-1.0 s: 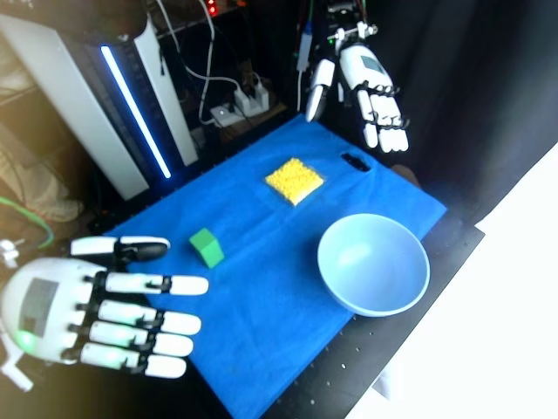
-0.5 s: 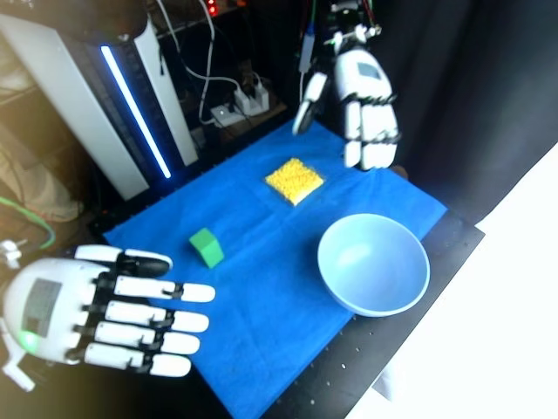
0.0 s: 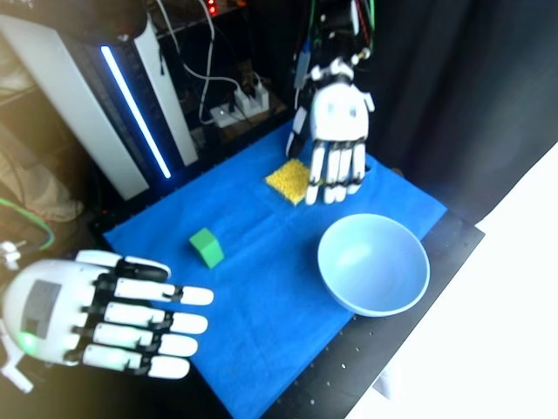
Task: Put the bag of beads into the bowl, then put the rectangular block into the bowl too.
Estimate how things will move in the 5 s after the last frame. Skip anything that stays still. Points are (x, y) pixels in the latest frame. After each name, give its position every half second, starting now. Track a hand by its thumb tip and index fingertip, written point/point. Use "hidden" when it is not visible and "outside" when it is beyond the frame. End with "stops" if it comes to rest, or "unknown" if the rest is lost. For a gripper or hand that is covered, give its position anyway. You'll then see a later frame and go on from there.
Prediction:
bag of yellow beads: (295, 181) (294, 183) (302, 169) (338, 215) (369, 257) (376, 279) stops
left robot hand: (168, 274)/(212, 297) (167, 278)/(209, 301) (168, 278)/(211, 305) (173, 280)/(215, 305) (178, 273)/(221, 297) (181, 235)/(229, 252) (184, 217)/(240, 226) (191, 212)/(252, 214) (193, 234)/(247, 230) (192, 239)/(226, 239) (199, 227)/(233, 232)
right robot hand: (290, 155)/(310, 203) (295, 163)/(311, 196) (304, 155)/(320, 171) (335, 185)/(378, 222) (352, 197)/(420, 244) (322, 135)/(392, 151) (309, 119)/(373, 125) (298, 116)/(359, 119) (295, 118)/(353, 126) (290, 120)/(347, 133) (288, 120)/(347, 135)

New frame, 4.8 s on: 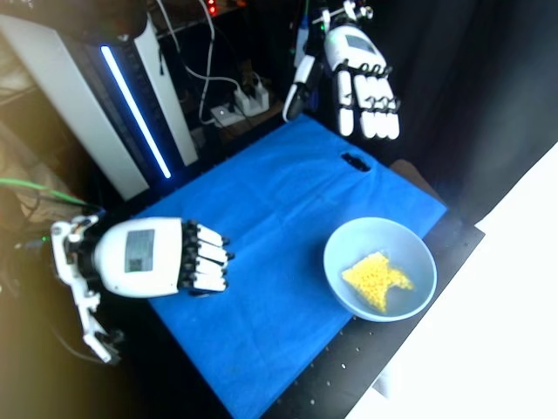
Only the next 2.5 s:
bag of yellow beads: (376, 279) (376, 279) (376, 279) (376, 277) (378, 267) (378, 267)
left robot hand: (192, 239)/(225, 243) (209, 209)/(245, 216) (298, 220)/(333, 219) (375, 223)/(420, 208) (366, 194)/(455, 147) (219, 157)/(293, 115)
right robot hand: (287, 120)/(345, 134) (289, 120)/(350, 136) (290, 124)/(346, 145) (291, 128)/(343, 152) (290, 126)/(343, 147) (282, 110)/(337, 120)

